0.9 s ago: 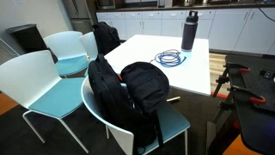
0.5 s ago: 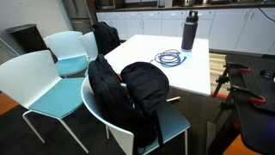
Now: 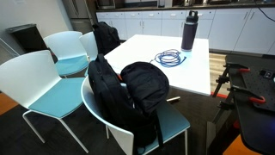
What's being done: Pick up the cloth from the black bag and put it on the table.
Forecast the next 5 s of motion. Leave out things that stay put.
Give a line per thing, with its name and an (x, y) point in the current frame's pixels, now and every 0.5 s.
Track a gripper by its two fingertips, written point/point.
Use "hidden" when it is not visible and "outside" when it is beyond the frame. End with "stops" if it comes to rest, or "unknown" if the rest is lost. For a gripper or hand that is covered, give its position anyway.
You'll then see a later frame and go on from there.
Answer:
gripper: outside (166, 15)/(172, 19) (160, 22)/(166, 27) (143, 41)/(145, 49) (130, 65)/(133, 74) (125, 73)/(130, 82) (124, 77)/(128, 86) (123, 79)/(127, 89) (123, 83)/(126, 90) (123, 87)/(123, 88) (113, 83)/(113, 83)

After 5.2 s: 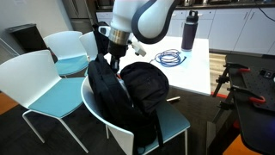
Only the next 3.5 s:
light blue cloth: (124, 91) (120, 77) (117, 50) (126, 19) (152, 6) (168, 9) (168, 31) (172, 39)
gripper: (111, 77)/(111, 78) (112, 54)/(112, 55) (109, 11)/(108, 11) outside outside outside outside outside

